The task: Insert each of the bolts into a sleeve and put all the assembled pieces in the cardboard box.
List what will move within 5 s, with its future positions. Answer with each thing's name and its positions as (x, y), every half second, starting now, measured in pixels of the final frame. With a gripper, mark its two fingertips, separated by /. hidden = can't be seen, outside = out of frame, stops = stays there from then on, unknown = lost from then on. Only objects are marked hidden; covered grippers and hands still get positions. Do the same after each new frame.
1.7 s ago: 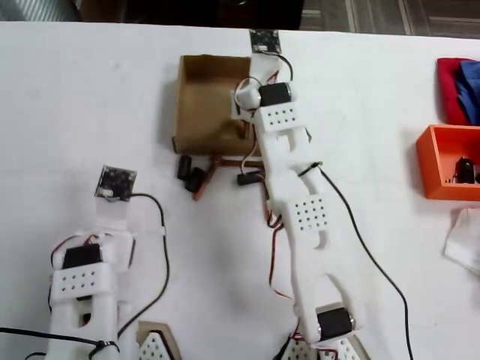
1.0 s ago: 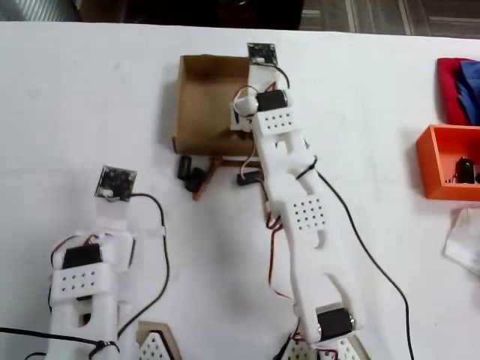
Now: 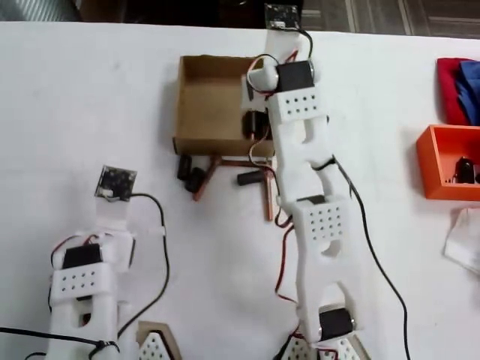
right gripper: (253, 105)/(271, 104) (246, 143)/(264, 149) (243, 176)/(258, 182) (250, 187)/(253, 168) (244, 188)/(246, 169) (241, 188)/(240, 169) (244, 186)/(243, 166) (244, 185)/(244, 166) (244, 184)/(245, 165) (245, 184)/(246, 165) (246, 186)/(246, 169)

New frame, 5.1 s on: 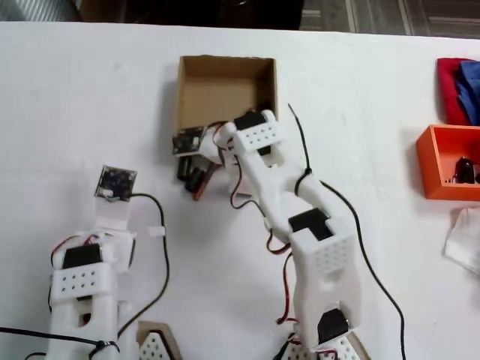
left gripper: (109, 253)/(121, 254) (109, 253)/(121, 254) (109, 253)/(121, 254) (109, 253)/(121, 254) (109, 253)/(121, 254) (99, 214)/(113, 218) (193, 151)/(210, 157) (216, 161)/(234, 164) (238, 170)/(258, 170) (251, 178)/(272, 175) (253, 184)/(273, 182)
right gripper: (246, 187)/(246, 170) (245, 190)/(245, 175) (244, 205)/(255, 196) (243, 207)/(254, 197) (242, 194)/(253, 185) (359, 184)/(373, 187) (363, 197)/(377, 203) (368, 198)/(382, 205) (373, 200)/(386, 207) stops

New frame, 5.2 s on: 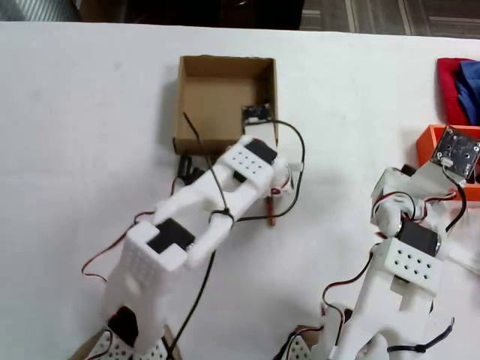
black sleeve: hidden hidden hidden hidden hidden (323, 172) (313, 168) (298, 161) (286, 156) (287, 156) (292, 156)
copper bolt: (269, 200) (269, 200) (265, 198) (258, 192) (237, 166) (216, 139) (223, 126) (251, 121) (272, 116) (275, 110) (286, 118)
left gripper: (255, 187)/(273, 184) (263, 185)/(272, 184) (259, 183)/(269, 181) (252, 176)/(262, 175) (231, 154)/(242, 153) (210, 132)/(222, 132) (217, 120)/(231, 121) (244, 114)/(259, 119) (265, 107)/(281, 114) (266, 101)/(284, 108) (278, 110)/(295, 117)
right gripper: (376, 200)/(389, 208) (376, 200)/(389, 208) (376, 200)/(389, 208) (371, 198)/(385, 205) (347, 187)/(362, 190) (323, 176)/(339, 176) (304, 167)/(321, 165) (288, 159)/(305, 156) (275, 153)/(293, 148) (277, 153)/(294, 148) (284, 152)/(301, 148)

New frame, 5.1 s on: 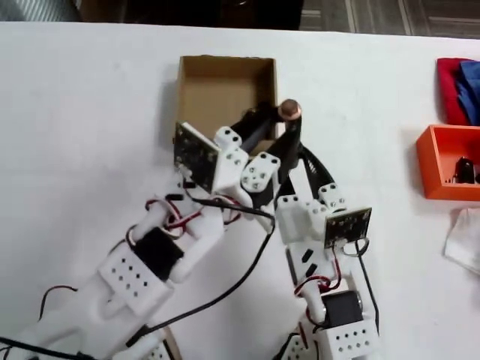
black sleeve: (293, 156) hidden hidden hidden hidden (295, 157) (293, 161) (293, 138) (293, 97) hidden hidden
copper bolt: (288, 120) (294, 116) (296, 124) (297, 132) (296, 136) (294, 146) (293, 159) (293, 135) (277, 100) (245, 105) (240, 114)
left gripper: (281, 112)/(298, 119) (287, 109)/(304, 115) (289, 117)/(305, 124) (290, 126)/(306, 133) (288, 129)/(306, 138) (285, 138)/(307, 149) (183, 148)/(216, 155) (99, 205)/(125, 202) (90, 253)/(111, 248) stops
right gripper: (285, 151)/(302, 148) (286, 152)/(303, 149) (287, 152)/(305, 149) (289, 152)/(307, 149) (288, 153)/(306, 150) (287, 154)/(305, 151) (285, 157)/(303, 154) (283, 136)/(301, 133) (268, 100)/(286, 99) (238, 101)/(253, 101) (233, 111)/(248, 110)

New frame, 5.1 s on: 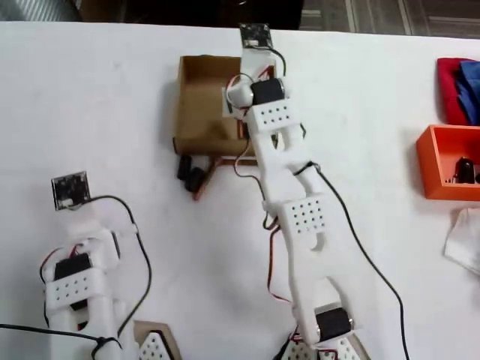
left gripper: (91, 256)/(113, 251) (91, 256)/(113, 251) (91, 256)/(113, 251) (91, 256)/(113, 251) (91, 256)/(113, 251) (91, 256)/(113, 251) (93, 254)/(114, 250) (70, 253)/(91, 249) (45, 252)/(65, 246) (29, 249)/(49, 241) (30, 244)/(50, 237)
right gripper: (233, 113)/(248, 112) (226, 118)/(241, 117) (227, 122)/(241, 121) (227, 130)/(245, 130) (226, 111)/(245, 112) (231, 95)/(251, 98) (215, 136)/(235, 135) (195, 175)/(215, 172) (190, 181)/(208, 177) (187, 180)/(202, 175) (188, 180)/(203, 174)

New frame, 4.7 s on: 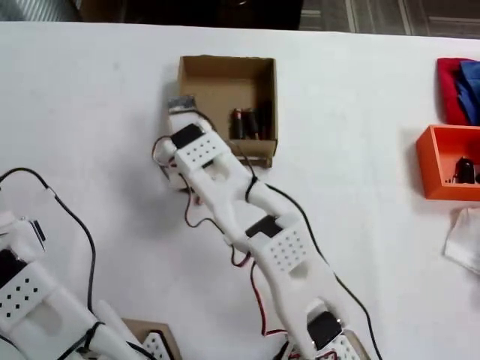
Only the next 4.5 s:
left gripper: (23, 247)/(43, 238) (35, 241)/(55, 236) (84, 223)/(105, 223) (90, 224)/(111, 227) (91, 225)/(112, 228) (92, 225)/(113, 229) (95, 225)/(115, 230) (156, 181)/(177, 191) (203, 166)/(221, 175) (206, 166)/(221, 174)
right gripper: (186, 180)/(200, 175) (190, 180)/(204, 174) (259, 234)/(273, 227) (258, 244)/(271, 236) (259, 239)/(272, 231) (259, 234)/(272, 227) (262, 226)/(275, 221) (350, 199)/(365, 201) (353, 195)/(367, 199) (353, 195)/(367, 199)

